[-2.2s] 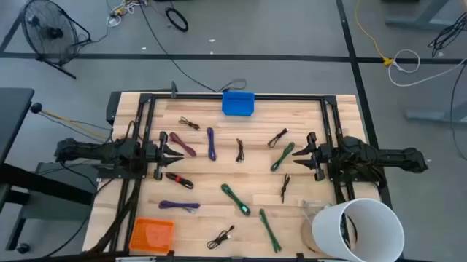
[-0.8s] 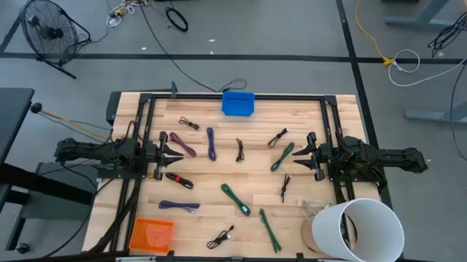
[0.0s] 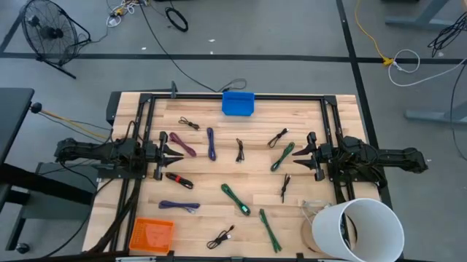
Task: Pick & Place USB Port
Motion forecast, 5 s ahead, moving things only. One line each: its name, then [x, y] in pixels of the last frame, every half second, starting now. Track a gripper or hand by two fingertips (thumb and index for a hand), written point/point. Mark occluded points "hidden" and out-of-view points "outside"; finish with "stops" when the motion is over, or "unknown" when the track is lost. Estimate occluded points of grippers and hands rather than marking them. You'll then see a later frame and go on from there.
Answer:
robot's left gripper: [184, 156]/[183, 159] [184, 156]/[183, 158] [178, 150]/[178, 153] [178, 144]/[178, 147] stops
robot's right gripper: [293, 161]/[292, 155] [299, 152]/[298, 146] [292, 138]/[293, 133] [283, 131]/[285, 126] [277, 136]/[279, 128] [276, 142]/[279, 129] [274, 143]/[276, 131] [274, 141]/[274, 137] [271, 143]/[271, 135] [267, 147]/[267, 136] [267, 147]/[267, 146]

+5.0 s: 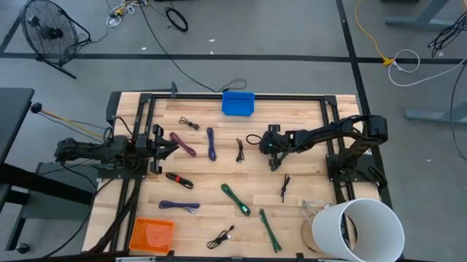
human hand: outside outside outside [260, 254]/[267, 249] [254, 252]/[260, 246] [252, 249]/[260, 242] [250, 255]/[257, 250] outside outside outside outside
robot's right gripper: [267, 147]/[267, 146] [254, 135]/[254, 135] [244, 101]/[244, 101] [241, 89]/[241, 89] [235, 96]/[235, 96] [235, 95]/[235, 93] [233, 97]/[235, 91] [232, 134]/[231, 127] [266, 169]/[264, 162] [277, 165]/[275, 159] [279, 167]/[278, 160]

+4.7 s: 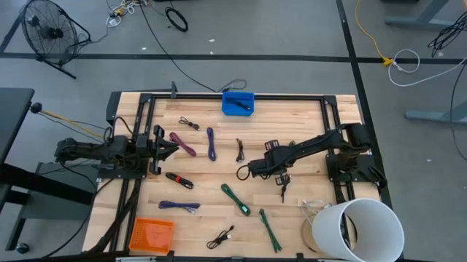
robot's right gripper: [277, 165]/[275, 158] [281, 168]/[279, 161] [278, 171]/[276, 164] [271, 172]/[270, 166] [273, 171]/[272, 166] [277, 168]/[275, 161] [284, 159]/[283, 149] [285, 153]/[290, 145] [283, 152]/[287, 144] [281, 149]/[288, 143] [285, 152]/[294, 149]

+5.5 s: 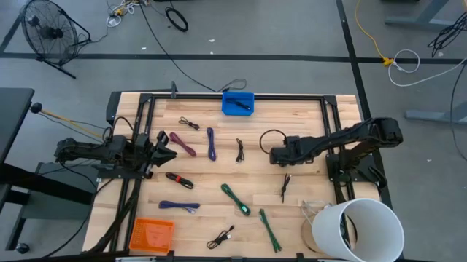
green bundled cable: hidden hidden [281, 147] [250, 139] [224, 135] [217, 147] [212, 153] [209, 153] [207, 156] [187, 176] [158, 211]
robot's left gripper: [177, 154]/[176, 157] [177, 154]/[176, 157] [177, 156]/[175, 158] [178, 149]/[177, 151] [177, 150]/[176, 152] [181, 145]/[179, 153] [199, 140]/[197, 152] [219, 151]/[216, 163] [219, 158]/[218, 159] [196, 182]/[195, 184] [161, 218]/[160, 219]
robot's right gripper: [281, 159]/[290, 158] [280, 160]/[289, 161] [286, 163]/[287, 163] [254, 150]/[255, 150] [227, 155]/[227, 154] [223, 164]/[223, 163] [217, 167]/[218, 166] [216, 168]/[216, 167] [216, 169]/[217, 166] [216, 177]/[217, 169] [217, 175]/[218, 169]

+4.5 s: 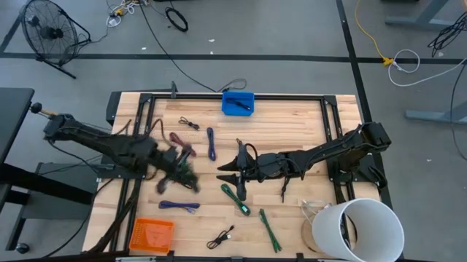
green bundled cable: [187, 176] [158, 211] [150, 227] [151, 230] [154, 233] stops
robot's left gripper: [196, 182]/[195, 184] [161, 218]/[160, 219] [153, 233]/[152, 234] [154, 233]/[153, 235] [152, 234]/[151, 237] [155, 231]/[153, 236] [167, 201]/[166, 205] [172, 179]/[170, 186] [175, 173]/[174, 181] [179, 176]/[177, 184] [182, 175]/[182, 177]

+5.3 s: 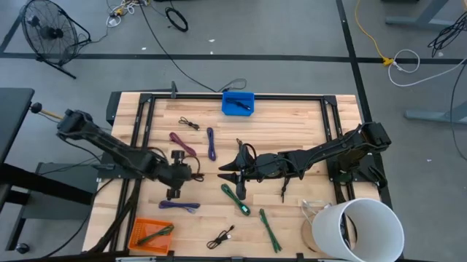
black cable with red strap: [191, 175] [188, 170] [192, 168] [200, 173] [199, 173] [199, 165] [203, 164] [207, 157] [212, 124] [229, 93] [234, 90]
robot's left gripper: [190, 175]/[190, 177] [192, 168]/[191, 171] [196, 168]/[195, 172] [206, 170]/[204, 173] [206, 168]/[205, 172] [204, 164]/[203, 167] [212, 168]/[211, 171] [208, 161]/[204, 173] [184, 166]/[178, 177] stops
robot's right gripper: [218, 176]/[219, 170] [214, 172]/[215, 165] [215, 164]/[215, 156] [207, 170]/[207, 162] [206, 175]/[206, 164] [206, 176]/[205, 164] [205, 168]/[205, 162] [206, 160]/[206, 159] [211, 124]/[212, 124] [230, 95]/[231, 95] [238, 89]/[238, 89]

